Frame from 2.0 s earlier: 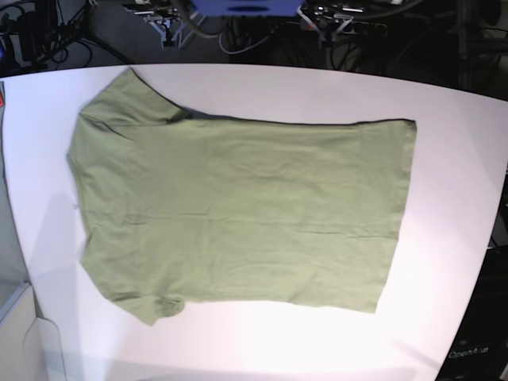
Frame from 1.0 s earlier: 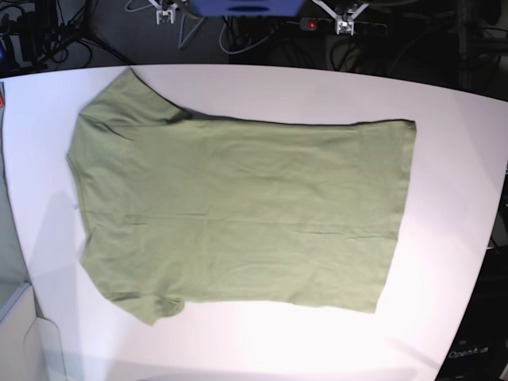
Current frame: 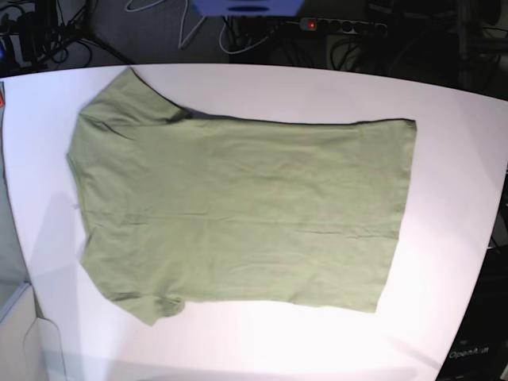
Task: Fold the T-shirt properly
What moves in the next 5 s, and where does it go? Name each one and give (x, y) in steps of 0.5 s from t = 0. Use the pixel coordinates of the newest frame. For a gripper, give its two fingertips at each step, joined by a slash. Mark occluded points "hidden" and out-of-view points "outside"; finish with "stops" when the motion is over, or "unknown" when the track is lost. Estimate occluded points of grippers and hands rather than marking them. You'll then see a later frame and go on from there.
robot's left gripper: (388, 8)/(387, 8) (394, 17)/(393, 17) (410, 84)/(409, 84) (452, 107)/(451, 107) (467, 120)/(466, 120) (474, 122)/(473, 122) (474, 122)/(473, 122) (474, 126)/(471, 126) (444, 131)/(422, 131) (453, 125)/(433, 127) (446, 125)/(426, 126)
robot's right gripper: outside outside (107, 38)/(95, 38) (125, 87)/(89, 80) (101, 114)/(82, 100) (119, 101)/(104, 84) (136, 98)/(128, 91) (132, 96)/(132, 96) (129, 102)/(129, 101) stops

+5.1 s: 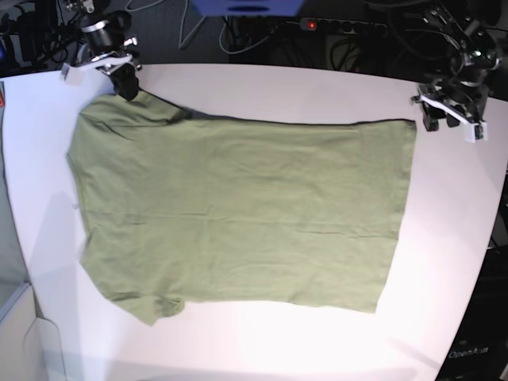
green T-shirt: (234, 208) (234, 208) (234, 208) (235, 208) (235, 208) (236, 210) (239, 214) (245, 217) stops
robot's left gripper: (446, 127)/(426, 129) (427, 143)/(406, 143) (417, 139)/(398, 141) (412, 134)/(406, 134) (408, 135)/(405, 135) (411, 149)/(408, 149) (413, 170)/(410, 170) (418, 211)/(415, 211) (423, 146)/(414, 146) (435, 129)/(409, 131) (417, 141)/(393, 143)
robot's right gripper: (131, 101)/(131, 101) (133, 103)/(132, 102) (134, 105)/(134, 104) (134, 105)/(134, 104) (129, 116)/(128, 116) (127, 134)/(127, 133) (118, 169)/(118, 169) (123, 206)/(122, 205) (126, 210)/(125, 210) stops

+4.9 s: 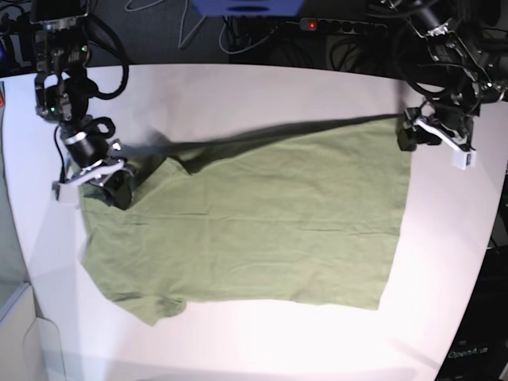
robot's left gripper: (423, 138)/(399, 142) (407, 133)/(392, 135) (397, 132)/(395, 132) (401, 145)/(400, 145) (389, 170)/(387, 171) (393, 202)/(392, 203) (429, 128)/(420, 128) (405, 131)/(386, 131) (391, 128)/(384, 129) (402, 136)/(400, 136) (375, 194)/(374, 195)
robot's right gripper: (126, 210)/(125, 209) (129, 212)/(128, 212) (131, 212)/(130, 211) (130, 220)/(130, 219) (131, 227)/(130, 227) (131, 227)/(130, 227) (131, 227)/(130, 227) (143, 222)/(142, 222) (146, 221)/(145, 221) (146, 221)/(145, 220) (145, 225)/(144, 225)

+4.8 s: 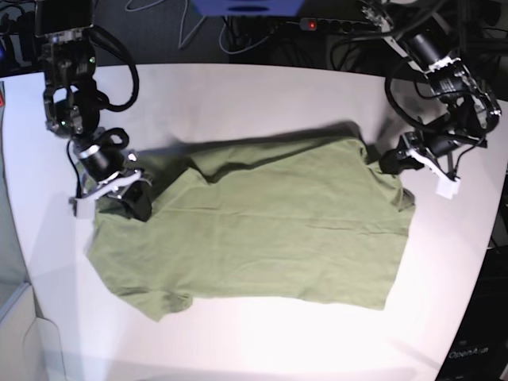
green T-shirt: (249, 220) (245, 229) (246, 233) (247, 238) stops
robot's left gripper: (386, 170)/(384, 171) (377, 224)/(376, 225) (397, 225)/(396, 227) (424, 233)/(423, 235) (401, 238)/(400, 240) (400, 241)/(399, 243) (413, 234)/(404, 253) (394, 242)/(393, 243) (391, 223)/(389, 225) (405, 207)/(404, 209) (396, 210)/(394, 212)
robot's right gripper: (147, 221)/(146, 221) (139, 233)/(138, 233) (134, 235)/(133, 235) (132, 245)/(131, 245) (132, 243)/(131, 243) (131, 240)/(130, 239) (139, 236)/(117, 230) (126, 217)/(125, 217) (120, 200)/(119, 200) (111, 196)/(111, 195) (108, 194)/(108, 194)

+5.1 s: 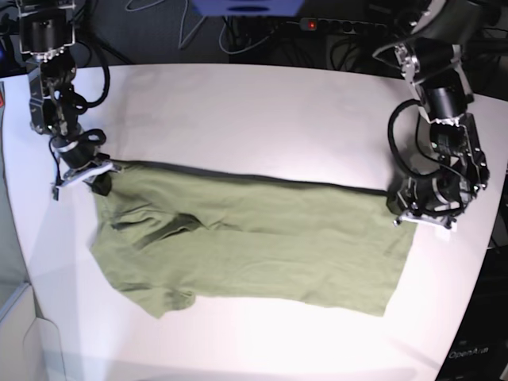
green T-shirt: (244, 238) (243, 226) (240, 212) (235, 206) (229, 201) (227, 198) (227, 198) (226, 196) (227, 192) (228, 178) (227, 170)
robot's left gripper: (394, 207)/(393, 208) (387, 176)/(386, 177) (389, 156)/(387, 157) (386, 139)/(385, 140) (398, 131)/(396, 132) (414, 185)/(412, 186) (396, 175)/(394, 176) (397, 167)/(395, 167) (395, 148)/(393, 149) (393, 122)/(391, 122) (394, 120)/(392, 121)
robot's right gripper: (107, 193)/(106, 192) (99, 184)/(98, 184) (88, 166)/(88, 166) (84, 145)/(83, 145) (82, 137)/(82, 137) (82, 137)/(82, 137) (82, 137)/(81, 137) (78, 135)/(77, 135) (78, 134)/(77, 134) (78, 129)/(78, 129) (79, 115)/(78, 115)

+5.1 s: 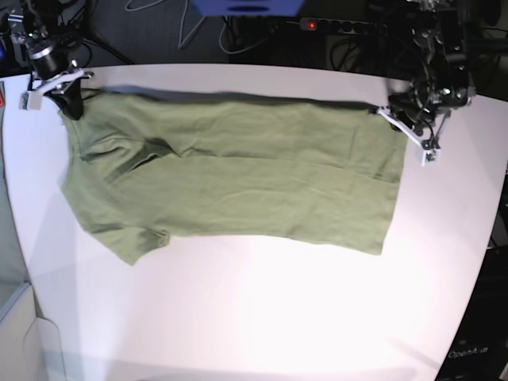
green T-shirt: (227, 168) (225, 165) (228, 161) (226, 160) (229, 159) (231, 158) stops
robot's left gripper: (394, 119)/(392, 119) (396, 117)/(394, 117) (396, 110)/(394, 110) (397, 115)/(395, 115) (398, 117)/(395, 117) (414, 141)/(411, 141) (425, 182)/(423, 183) (426, 194)/(424, 195) (425, 187)/(423, 187) (425, 188)/(423, 188) (430, 210)/(428, 210)
robot's right gripper: (79, 113)/(78, 113) (75, 111)/(75, 111) (75, 112)/(75, 112) (73, 112)/(73, 112) (79, 117)/(79, 117) (81, 127)/(81, 127) (80, 174)/(80, 174) (110, 244)/(93, 252) (134, 247)/(116, 252) (138, 245)/(119, 250) (135, 243)/(134, 243)

